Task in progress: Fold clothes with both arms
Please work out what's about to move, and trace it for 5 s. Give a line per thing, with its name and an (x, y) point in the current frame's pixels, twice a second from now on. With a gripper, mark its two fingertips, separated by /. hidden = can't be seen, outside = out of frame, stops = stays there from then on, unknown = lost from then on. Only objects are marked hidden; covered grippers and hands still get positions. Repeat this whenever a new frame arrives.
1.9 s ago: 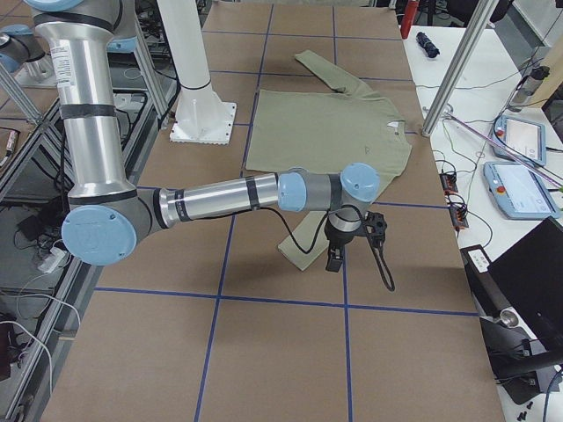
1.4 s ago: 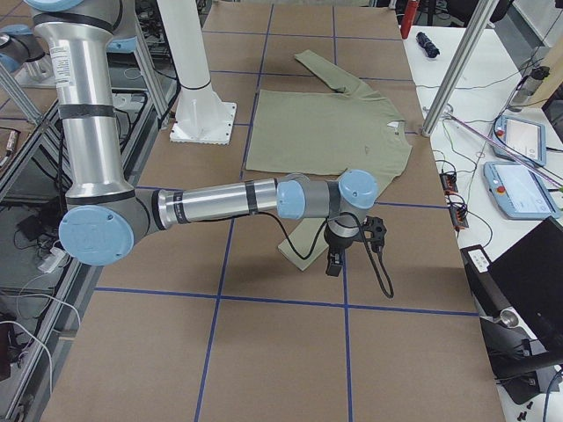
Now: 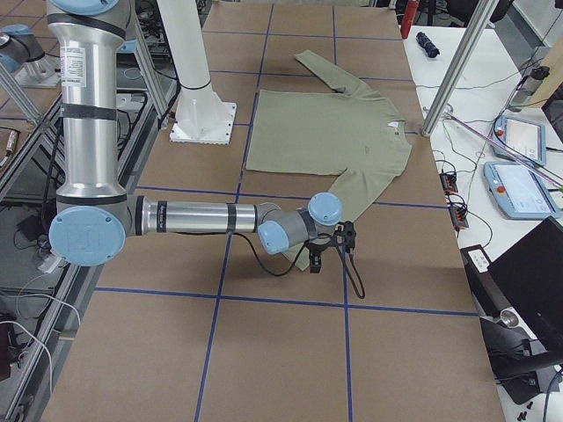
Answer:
robot's right gripper: (312, 242)/(313, 267) (305, 250)/(303, 272) (304, 255)/(301, 277) (304, 257)/(301, 277) (306, 255)/(304, 274) (306, 258)/(305, 272) (304, 265)/(304, 266) (309, 243)/(309, 243) (328, 177)/(328, 177) (346, 103)/(345, 103) (345, 74)/(345, 74)

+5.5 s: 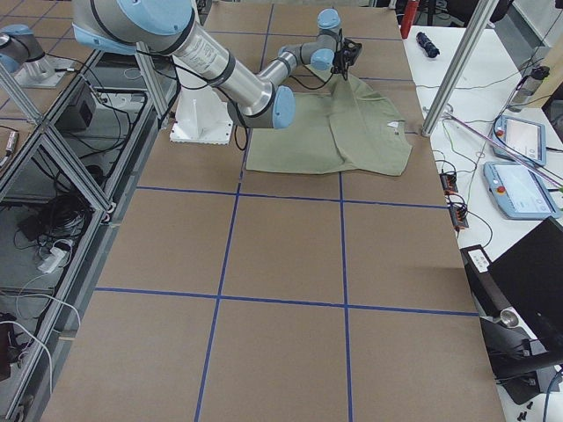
robot's left gripper: outside outside (326, 14)/(322, 17) (314, 35)/(312, 39) (310, 43)/(308, 47) (307, 47)/(305, 51) (308, 48)/(305, 52) (308, 49)/(306, 53) (308, 51)/(307, 53) (307, 52)/(307, 52) (314, 47)/(314, 47)
robot's right gripper: (343, 73)/(343, 73) (349, 70)/(346, 76) (354, 60)/(345, 77) (360, 85)/(350, 103) (362, 101)/(352, 121) (362, 106)/(352, 125) (362, 106)/(352, 126) (362, 104)/(351, 124) (360, 103)/(350, 123) (359, 103)/(349, 123) (356, 113)/(346, 134)

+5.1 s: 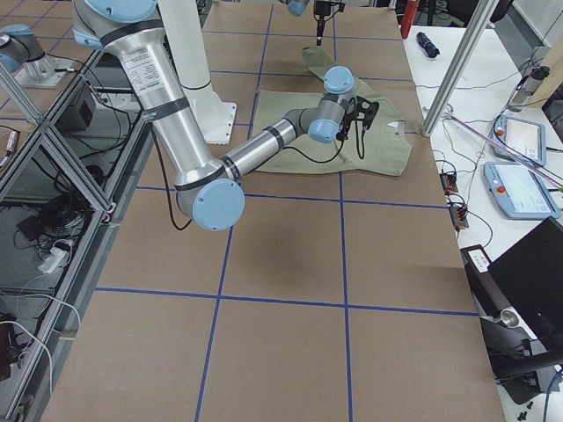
robot's left gripper: (318, 46)/(318, 46) (346, 53)/(346, 53) (364, 89)/(364, 89) (360, 126)/(360, 126) (356, 134)/(356, 134) (352, 133)/(357, 133) (344, 118)/(348, 117) (338, 94)/(339, 95) (333, 77)/(332, 79) stops
robot's right gripper: (356, 117)/(346, 138) (356, 154)/(349, 178) (354, 174)/(348, 200) (353, 177)/(347, 203) (353, 178)/(347, 203) (353, 178)/(348, 203) (348, 168)/(340, 192) (319, 149)/(309, 169) (279, 141)/(268, 157) (264, 150)/(253, 163) (261, 156)/(250, 168)

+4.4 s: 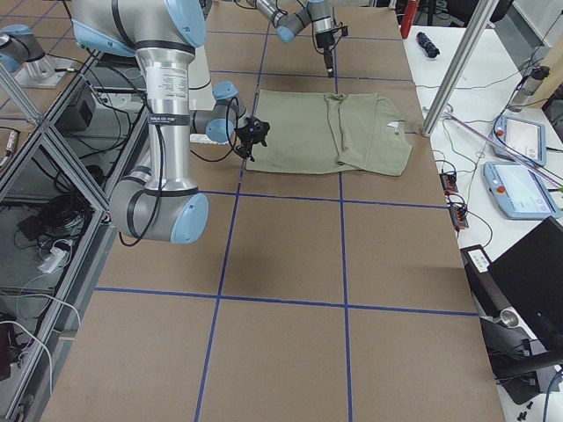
robot's left gripper: (332, 76)/(331, 78) (332, 76)/(331, 78) (331, 76)/(331, 78) (331, 77)/(331, 79) (331, 77)/(331, 79) (331, 77)/(331, 79) (311, 84)/(313, 85) (277, 88)/(278, 92) (259, 90)/(261, 96) stops
robot's right gripper: (265, 147)/(254, 161) (262, 156)/(250, 168) (258, 158)/(247, 169) (256, 160)/(246, 171) (255, 163)/(246, 172) (250, 166)/(248, 168) (249, 161)/(249, 162) stops

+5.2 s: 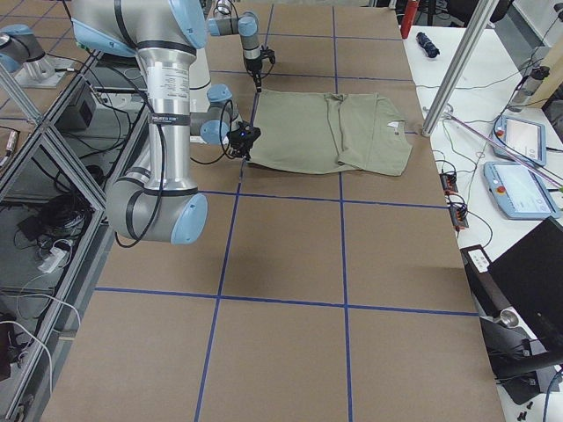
olive green long-sleeve shirt: (328, 133) (319, 130) (312, 127) (319, 129) (327, 130) (335, 129) (343, 129) stops
robot's left gripper: (259, 92)/(259, 92) (257, 87)/(257, 87) (238, 77)/(238, 77) (245, 68)/(245, 68) (281, 67)/(281, 67) (322, 64)/(322, 64) (350, 70)/(350, 70) (360, 80)/(360, 80) (362, 82)/(362, 82) (362, 80)/(364, 82) (362, 76)/(364, 78)
robot's right gripper: (249, 159)/(248, 160) (247, 157)/(247, 157) (230, 151)/(230, 152) (242, 139)/(242, 140) (279, 134)/(279, 135) (333, 140)/(332, 140) (367, 146)/(367, 147) (377, 156)/(377, 157) (379, 158)/(378, 159) (382, 146)/(374, 157) (349, 138)/(337, 155)

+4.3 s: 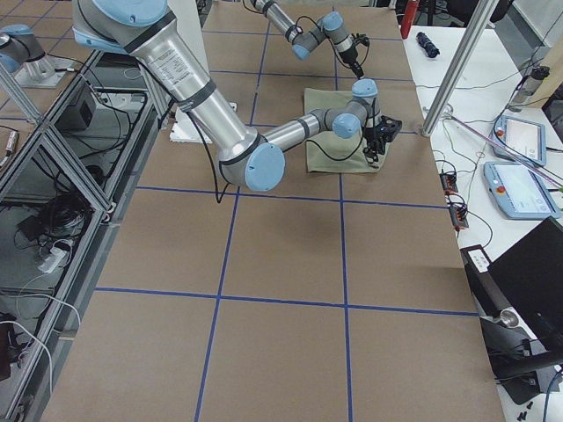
olive green long-sleeve shirt: (346, 131) (346, 131) (346, 131) (346, 131) (346, 131) (346, 131) (320, 139) (287, 149) (281, 151) stops
robot's left gripper: (361, 81)/(363, 82) (362, 78)/(364, 80) (361, 76)/(363, 78) (361, 76)/(363, 77) (361, 76)/(363, 77) (361, 75)/(363, 77) (352, 73)/(354, 73) (340, 65)/(341, 65) (330, 64)/(332, 63) (307, 86)/(311, 88) (299, 98)/(303, 100)
robot's right gripper: (380, 155)/(377, 160) (369, 137)/(358, 154) (332, 145)/(318, 161) (323, 160)/(309, 173) (319, 165)/(309, 174) (311, 166)/(311, 166) (274, 155)/(273, 156) (224, 147)/(224, 147) (219, 144)/(209, 152) (272, 135)/(255, 149) (302, 137)/(284, 152)

